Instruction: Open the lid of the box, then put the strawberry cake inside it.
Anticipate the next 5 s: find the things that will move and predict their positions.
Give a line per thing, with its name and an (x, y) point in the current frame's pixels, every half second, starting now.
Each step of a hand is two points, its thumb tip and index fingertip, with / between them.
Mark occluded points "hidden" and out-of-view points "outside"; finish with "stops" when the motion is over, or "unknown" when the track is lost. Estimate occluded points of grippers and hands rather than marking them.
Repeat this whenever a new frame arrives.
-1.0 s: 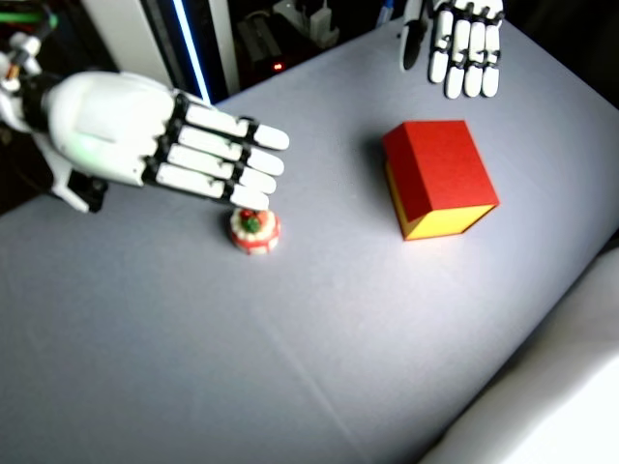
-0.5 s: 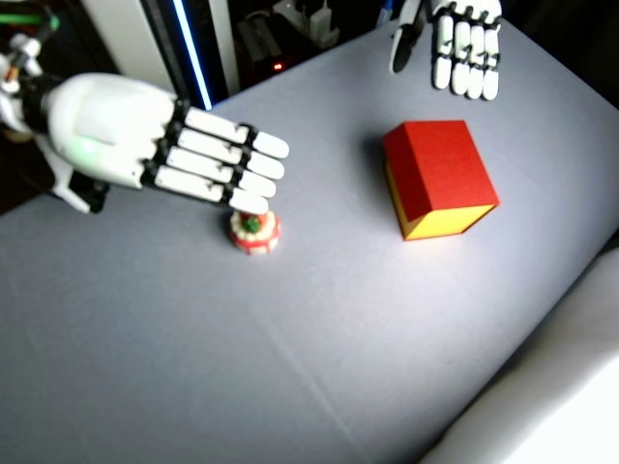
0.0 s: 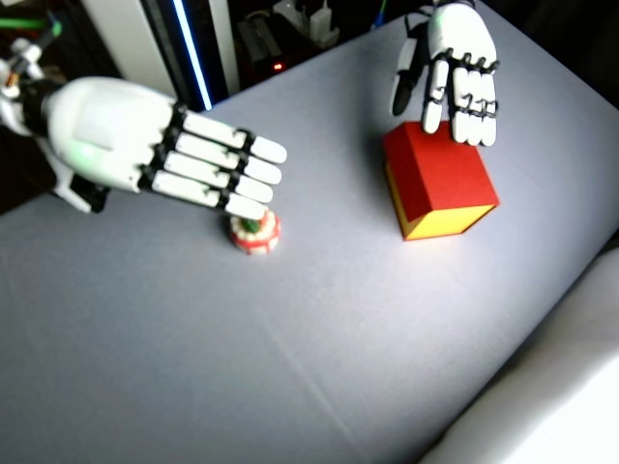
yellow box with red lid: (439, 180) (439, 180) (445, 183) (452, 185) (459, 188) (471, 190) (462, 194) stops
small strawberry cake: (255, 229) (255, 229) (255, 229) (255, 229) (255, 229) (255, 229) (255, 229) (255, 229) (251, 224) (283, 206) hidden
left robot hand: (217, 131)/(283, 156) (215, 134)/(281, 160) (215, 137)/(280, 164) (216, 139)/(278, 167) (217, 141)/(277, 171) (217, 142)/(277, 173) (215, 151)/(275, 184) (231, 182)/(291, 214) (241, 202)/(275, 230) (279, 193)/(308, 214) (379, 166)/(402, 181)
right robot hand: (396, 113)/(429, 130) (399, 132)/(438, 150) (419, 118)/(480, 132) (438, 103)/(522, 115) (466, 91)/(565, 96) (529, 85)/(608, 75) (508, 82)/(595, 69) (451, 70)/(504, 77) (419, 64)/(453, 83) (407, 61)/(437, 86) (402, 59)/(428, 84)

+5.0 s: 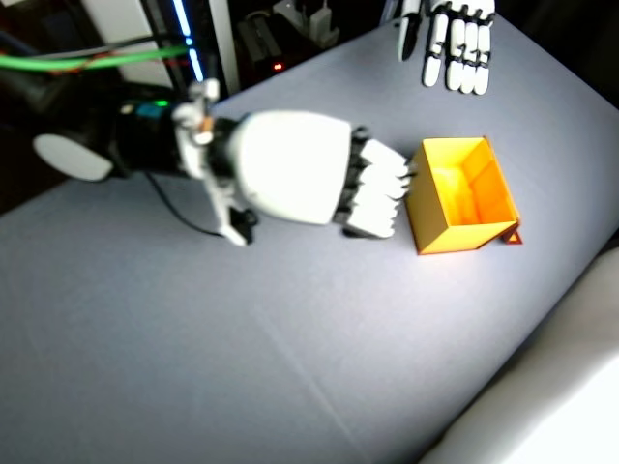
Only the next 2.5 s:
left robot hand: (379, 166)/(402, 181) (470, 152)/(494, 162) (476, 160)/(502, 162) (477, 172)/(502, 173) (481, 160)/(518, 159) (486, 149)/(535, 144)
right robot hand: (402, 59)/(428, 84) (398, 67)/(425, 90) (398, 73)/(424, 97) stops

